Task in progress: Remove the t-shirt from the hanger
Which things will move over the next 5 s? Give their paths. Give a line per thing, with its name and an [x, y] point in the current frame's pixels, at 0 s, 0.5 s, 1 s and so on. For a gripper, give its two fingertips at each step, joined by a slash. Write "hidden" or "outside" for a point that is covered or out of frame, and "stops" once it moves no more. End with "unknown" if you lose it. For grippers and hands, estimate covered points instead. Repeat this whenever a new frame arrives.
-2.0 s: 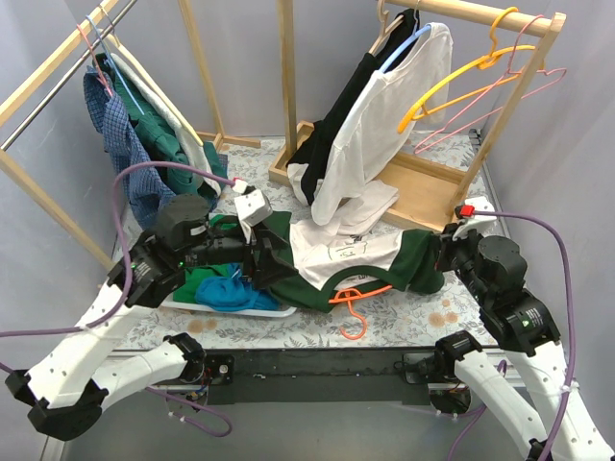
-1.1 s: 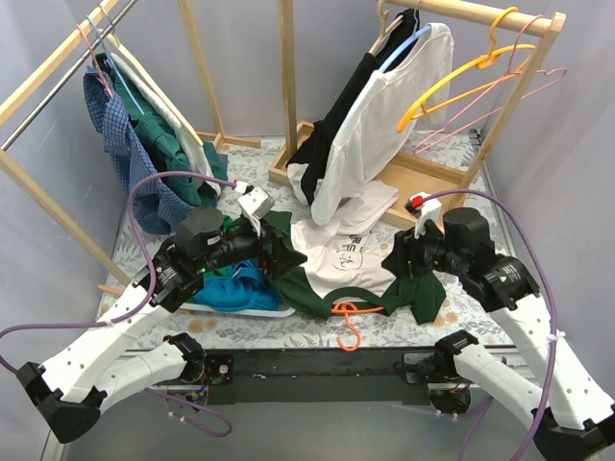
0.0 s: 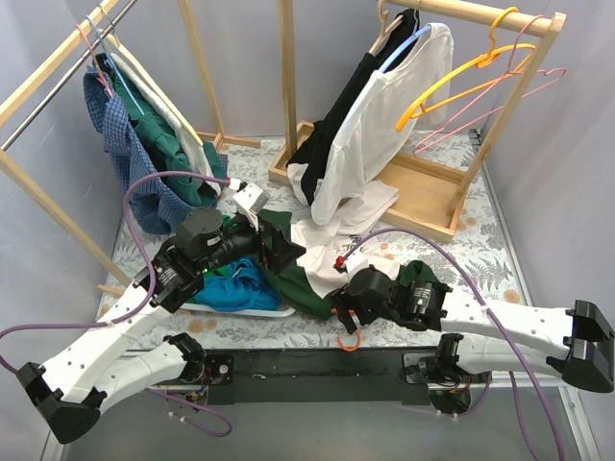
green and white t-shirt: [344, 263] [344, 263] [344, 263] [345, 259] [347, 252] [349, 251] [351, 253] [352, 254] [353, 250] [351, 252] [344, 264]
orange hanger: [348, 302] [348, 302] [348, 302] [351, 292] [356, 278] [357, 271] [355, 268] [357, 266] [360, 267] [357, 274] [345, 292]
robot's left gripper: [283, 229]/[306, 249] [283, 230]/[306, 250] [282, 231]/[304, 252] [278, 231]/[299, 253] [273, 229]/[295, 252] [291, 228]/[305, 260] [332, 258]/[340, 294] [322, 251]/[331, 281] [323, 257]/[328, 272] [319, 263]/[323, 278] [320, 257]/[325, 272]
robot's right gripper: [340, 317]/[363, 299] [341, 312]/[356, 301] [337, 316]/[353, 302] [344, 303]/[357, 293] [356, 279]/[370, 267] [348, 273]/[362, 263] [339, 277]/[351, 268] [347, 276]/[359, 266] [348, 273]/[360, 264] [349, 279]/[356, 271] [365, 261]/[385, 234]

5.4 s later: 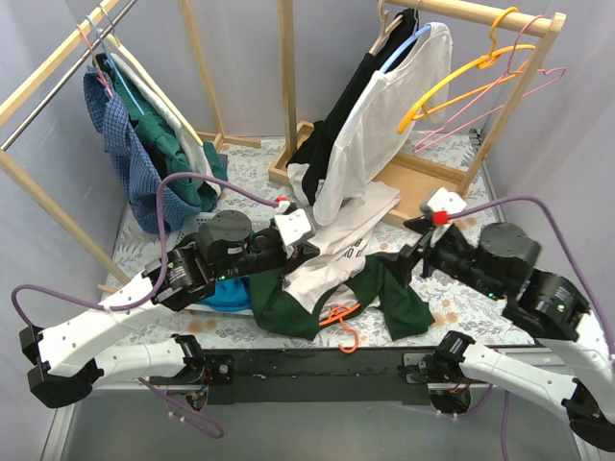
orange hanger: [335, 304] [335, 305] [335, 306] [334, 305] [335, 303] [337, 301] [338, 300] [338, 299] [337, 299] [337, 296] [340, 288]
robot's left gripper: [319, 251]/[320, 253] [305, 249]/[316, 268] [288, 228]/[313, 256] [280, 224]/[308, 251] [276, 224]/[305, 251] [282, 230]/[307, 262] [293, 238]/[314, 272] [291, 239]/[312, 273] stops
robot's right gripper: [375, 253]/[401, 223] [354, 299]/[370, 275] [338, 325]/[353, 305] [334, 323]/[347, 307] [336, 314]/[346, 303] [344, 264]/[344, 264] [345, 313]/[365, 291] [331, 324]/[351, 300] [335, 314]/[347, 299] [336, 310]/[348, 296] [338, 295]/[347, 286]

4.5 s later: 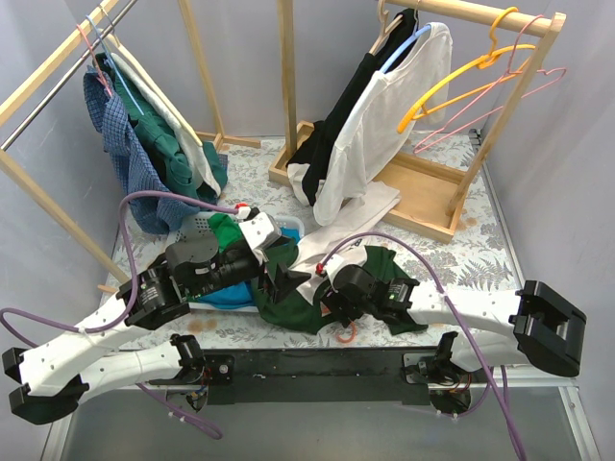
green and white t-shirt: [337, 269] [339, 265] [344, 260] [344, 264] [344, 270] [344, 270] [344, 270] [344, 270] [344, 270] [345, 269] [348, 255]
orange hanger: [337, 296] [339, 289] [346, 277] [353, 290] [359, 305] [359, 305] [359, 305] [359, 305] [360, 305] [363, 305] [371, 281]
robot's left gripper: [290, 240]/[311, 274] [290, 242]/[310, 277] [291, 252]/[310, 285] [301, 247]/[318, 282] [311, 251]/[325, 286] [331, 292]/[342, 326] [342, 310]/[352, 332] [347, 324]/[352, 336] [348, 320]/[354, 334] [353, 326]/[354, 328] [376, 292]/[377, 294]
robot's right gripper: [335, 311]/[351, 294] [338, 297]/[347, 288] [349, 281]/[358, 271] [347, 273]/[355, 263] [347, 273]/[347, 273] [367, 267]/[388, 258] [388, 250]/[410, 246] [391, 250]/[413, 246] [395, 250]/[416, 246] [397, 250]/[417, 247] [409, 250]/[432, 244]

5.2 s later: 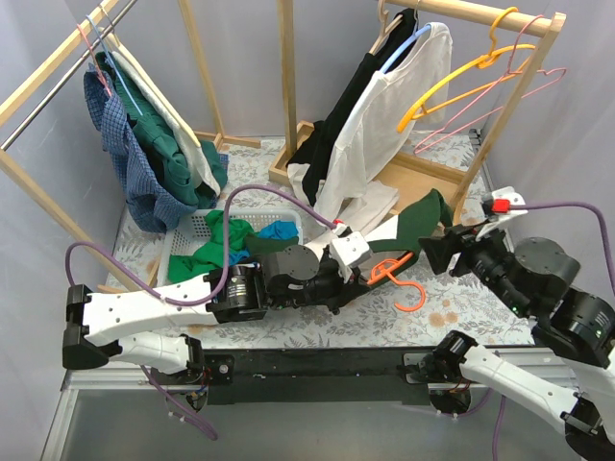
green and white t-shirt: [351, 245] [346, 244] [343, 243] [341, 242] [332, 250] [333, 253] [335, 249] [342, 242] [348, 236] [343, 239] [352, 247]
orange hanger: [377, 264] [366, 259] [361, 256] [358, 255] [357, 255] [362, 259] [363, 256] [358, 253] [354, 249] [348, 241] [356, 251]
robot's left gripper: [368, 283]/[369, 286] [359, 275]/[361, 278] [350, 267]/[352, 270] [354, 271]/[356, 273] [347, 263]/[362, 283] [357, 280]/[373, 304] [356, 276]/[358, 278] [350, 278]/[353, 281] [337, 281]/[339, 284] [324, 261]/[325, 264] [334, 278]/[334, 281]
robot's right gripper: [419, 237]/[443, 229] [398, 227]/[427, 217] [379, 241]/[405, 237] [363, 231]/[380, 231] [368, 236]/[370, 237] [377, 238]/[379, 239] [379, 235]/[382, 236] [382, 224]/[405, 232] [407, 208]/[444, 195] [402, 248]/[426, 211] [371, 255]/[384, 214]

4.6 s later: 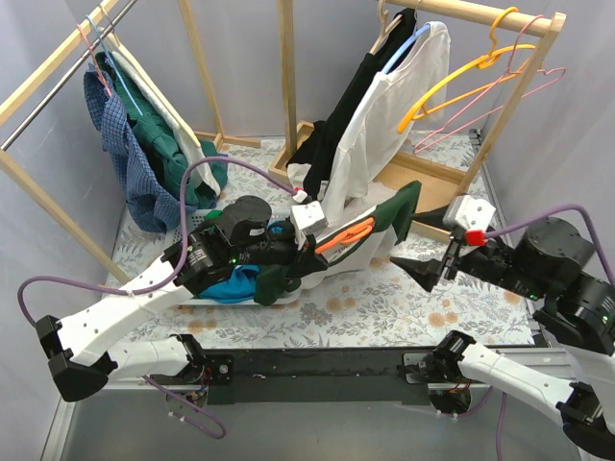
green and white t-shirt: [341, 240] [356, 249] [365, 254] [368, 256] [375, 260] [384, 264] [392, 267] [397, 268] [401, 268] [403, 269] [395, 263]
orange hanger: [346, 239] [360, 256] [368, 266] [373, 267] [380, 263] [388, 260] [395, 261] [406, 266] [414, 266] [422, 265] [395, 221]
robot's left gripper: [327, 264]/[328, 266] [335, 284]/[335, 287] [337, 293]/[337, 296] [337, 296]/[337, 298] [340, 277]/[338, 297] [294, 222]/[314, 252] [306, 243]/[311, 250] [306, 249]/[318, 266] [310, 246]/[311, 248] [311, 243]/[313, 244] [319, 243]/[321, 245]
robot's right gripper: [389, 256]/[408, 217] [369, 252]/[380, 208] [371, 275]/[375, 232] [358, 270]/[359, 248] [360, 258]/[360, 258] [385, 252]/[385, 252] [392, 252]/[393, 251] [401, 257]/[401, 257] [416, 269]/[416, 269] [435, 268]/[436, 268] [404, 222]/[404, 222]

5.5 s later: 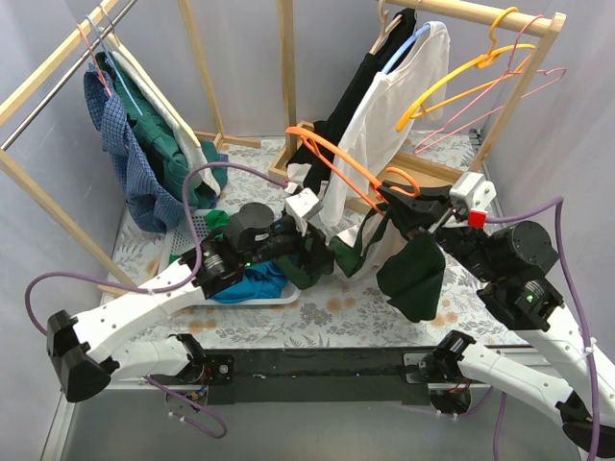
green and white t-shirt: [373, 254] [374, 267] [375, 268] [375, 268] [369, 267] [363, 266] [358, 267] [355, 270] stops
orange hanger: [368, 190] [357, 219] [345, 239] [332, 254] [314, 257] [296, 260] [288, 261] [290, 261] [295, 266] [299, 269] [333, 219]
robot's left gripper: [321, 233]/[337, 253] [299, 208]/[312, 247] [329, 238]/[333, 258] [325, 250]/[326, 254] [304, 258]/[305, 262] [293, 260]/[294, 265] [269, 261]/[271, 265] [267, 260]/[269, 264] [280, 269]/[281, 274] [280, 273]/[281, 277] [226, 214]/[258, 247]
robot's right gripper: [381, 183]/[382, 182] [363, 210]/[363, 210] [341, 238]/[341, 238] [341, 247]/[345, 228] [362, 253]/[376, 229] [374, 247]/[393, 229] [391, 259]/[411, 238] [375, 254]/[391, 230] [360, 267]/[364, 232] [355, 262]/[355, 261] [382, 249]/[383, 247]

